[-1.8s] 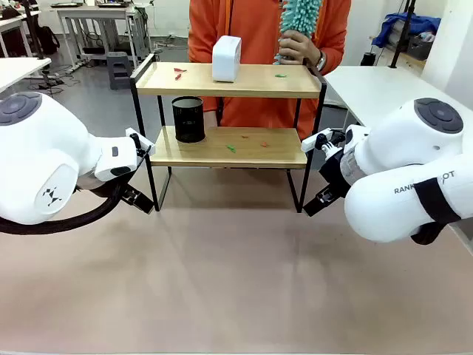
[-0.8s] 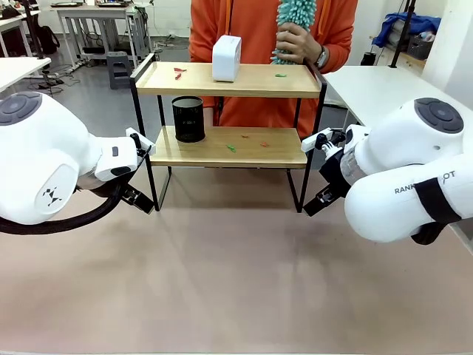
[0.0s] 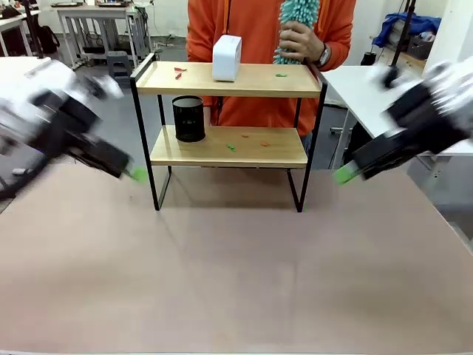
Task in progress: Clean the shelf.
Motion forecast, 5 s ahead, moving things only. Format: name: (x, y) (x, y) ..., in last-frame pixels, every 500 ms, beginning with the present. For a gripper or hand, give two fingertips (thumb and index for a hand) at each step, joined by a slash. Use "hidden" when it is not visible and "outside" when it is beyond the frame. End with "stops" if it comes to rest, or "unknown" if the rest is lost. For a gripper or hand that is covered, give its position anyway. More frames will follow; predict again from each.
turquoise microfiber duster: (297, 19) (303, 19) (322, 21) (370, 90) (371, 92) (372, 91) (372, 91) (372, 93) (373, 95) (370, 94) (368, 96)
hand on the right: (296, 22)/(281, 26) (302, 26)/(287, 30) (319, 35)/(302, 37) (347, 76)/(340, 96) (349, 77)/(341, 97) (350, 76)/(342, 97) (350, 76)/(342, 97) (351, 77)/(343, 98) (352, 78)/(344, 100) (352, 78)/(343, 100) (353, 110)/(338, 124)
robot's left gripper: (145, 182)/(126, 177) outside outside outside outside stops
robot's right gripper: (363, 178)/(338, 179) outside outside outside outside outside (411, 112)/(410, 67) (400, 115)/(398, 72) (385, 103)/(385, 96) stops

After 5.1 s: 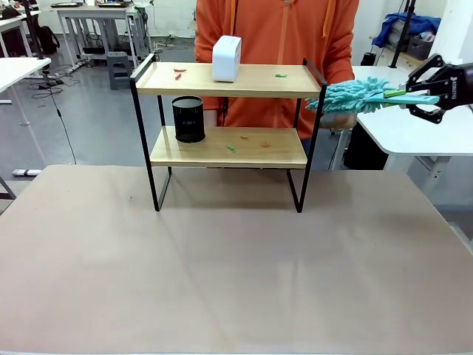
turquoise microfiber duster: (367, 97) (409, 117) (430, 142) (429, 142) (428, 142) (427, 143) (426, 143) (374, 152) (351, 154) (334, 146) (313, 138)
black mesh pen cup: (188, 119) (188, 119) (188, 119) (188, 119) (193, 109) (214, 61) (235, 13) (239, 15) (247, 18) (263, 16) (273, 14)
hand on the left: (215, 139)/(209, 152) outside outside outside (208, 93)/(179, 94) (226, 49)/(203, 48) (245, 4)/(228, 1) (248, 7)/(231, 4) (256, 9)/(240, 6) (269, 7)/(256, 3) (278, 6)/(267, 3)
hand on the right: (353, 118)/(336, 130) (323, 138)/(319, 151) (299, 149)/(302, 161) (297, 148)/(300, 160) (297, 146)/(300, 159) (298, 145)/(300, 158) (298, 144)/(301, 158) outside outside outside outside
robot's right gripper: (384, 103)/(384, 98) outside outside outside outside outside outside (464, 203)/(462, 203) (401, 186)/(398, 186) (375, 170)/(371, 170) (342, 164)/(338, 164)

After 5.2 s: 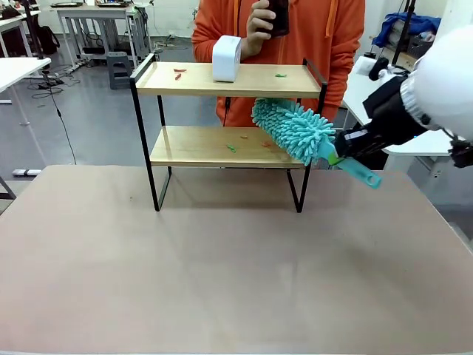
turquoise microfiber duster: (306, 137) (293, 139) (272, 155) (251, 170) (275, 180) (338, 153) (427, 118) (453, 127) (449, 119) stops
black mesh pen cup: (274, 15) (274, 17) (273, 18) (271, 18) (272, 19) (272, 19) (265, 28) (237, 66) (187, 118) stops
white box-shaped clock: (226, 58) (226, 58) (226, 58) (226, 58) (226, 58) (226, 58) (226, 58) (226, 58) (226, 58) (226, 58) (245, 20)
green paper scrap: (231, 148) (231, 148) hidden hidden (213, 222) stops
orange paper scrap: (244, 137) (244, 137) hidden hidden (174, 237) stops
orange paper scrap: (265, 144) (265, 144) hidden hidden (205, 226) stops
hand on the left: (279, 7)/(269, 4) (280, 10)/(271, 7) (279, 10)/(269, 7) (278, 11)/(267, 8) (278, 12)/(268, 9) (279, 12)/(268, 9) (271, 21)/(261, 19) (244, 59)/(227, 56) (208, 113)/(167, 109) (256, 30)/(216, 8) (228, 12)/(238, 24)
hand on the right: outside (316, 149)/(318, 164) outside outside (312, 152)/(313, 166) (311, 153)/(312, 167) (309, 155)/(311, 169) stops
robot's right gripper: (334, 162)/(330, 162) (317, 167)/(313, 167) (303, 174)/(299, 174) (289, 193)/(286, 193) (330, 210)/(329, 210) (392, 200)/(393, 199) outside outside outside stops

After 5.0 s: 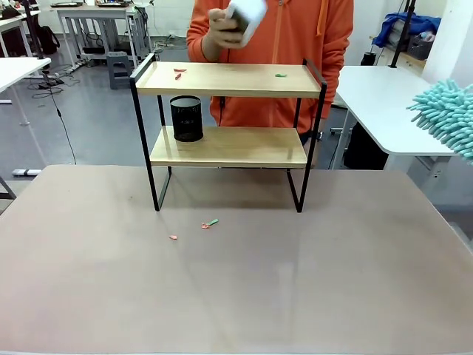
turquoise microfiber duster: (449, 119) (430, 78) (389, 42) (364, 50) (344, 55) (324, 61) (294, 68) (250, 70) (243, 79) (265, 96) (287, 113)
white box-shaped clock: (245, 20) (243, 6) (231, 5) (238, 7) (251, 4) (263, 2) (270, 1) hidden hidden hidden (271, 3)
red paper scrap: (180, 70) (180, 70) (180, 70) (180, 70) (180, 70) (180, 70) (180, 70) (180, 70) (183, 101) (189, 152) (195, 203)
red paper scrap: (178, 76) (178, 76) (178, 76) (178, 76) (178, 76) (178, 76) (178, 76) (178, 76) (188, 107) (205, 159) (222, 211)
green paper scrap: (281, 75) (281, 75) (281, 75) (281, 75) (281, 75) (281, 75) hidden hidden hidden hidden (180, 236)
hand on the left: (228, 12)/(238, 24) (229, 11)/(246, 2) (221, 14)/(236, 1) (227, 14)/(244, 1) (240, 9)/(256, 0) (252, 3)/(269, 0) (260, 1)/(277, 0) outside outside outside (261, 1)/(279, 0)
robot's right gripper: outside outside (406, 76)/(401, 75) (403, 86)/(398, 85) (384, 86)/(378, 86) (349, 81)/(343, 81) (320, 96)/(314, 96) (269, 96)/(264, 96) (234, 92)/(229, 92) (242, 93)/(236, 93) (326, 134)/(323, 132)

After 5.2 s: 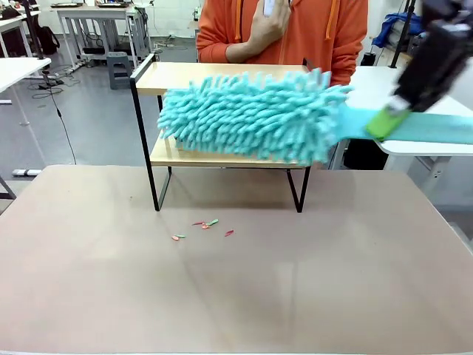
turquoise microfiber duster: (296, 120) (385, 52) (446, 102) (457, 95) (433, 84) (404, 78) (375, 71) (357, 115) (341, 172) (325, 228) (303, 226)
white box-shaped clock: (271, 3) (272, 2) (269, 2) (248, 34) (239, 46) (235, 51) (230, 57) stops
hand on the left: (261, 1)/(279, 0) (262, 1)/(280, 0) (259, 1)/(277, 0) (242, 16)/(238, 23) (233, 52)/(225, 61) (226, 91)/(219, 102) (219, 130)/(213, 143) (220, 139)/(215, 151) (223, 139)/(218, 151) stops
robot's left gripper: outside outside outside outside outside outside (14, 67)/(55, 108) (88, 125)/(119, 159) (126, 177)/(151, 203) (138, 180)/(160, 205) (173, 192)/(190, 218)
robot's right gripper: (378, 136)/(377, 133) outside outside outside outside outside outside outside outside outside (410, 243)/(415, 239)

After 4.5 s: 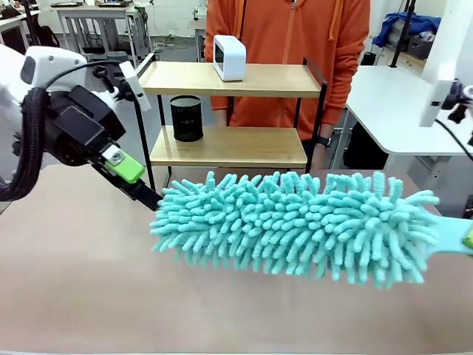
turquoise microfiber duster: (325, 228) (303, 226) (281, 225) (280, 225) (279, 225) (278, 227) (274, 225) (270, 223) (226, 189) (122, 107) (24, 28)
robot's left gripper: (138, 180)/(160, 205) (173, 192)/(190, 218) (172, 211)/(191, 233) (175, 239)/(179, 242) (175, 239)/(180, 244) (174, 239)/(179, 243) (174, 239)/(179, 244) (173, 238)/(178, 242) (167, 228)/(172, 233) (142, 195)/(147, 200) outside
robot's right gripper: outside (410, 243)/(415, 239) (403, 238)/(407, 234) (401, 237)/(405, 233) (400, 238)/(405, 234) (394, 238)/(419, 210) (370, 207)/(392, 169) (401, 165)/(418, 120) (415, 168)/(431, 125) stops

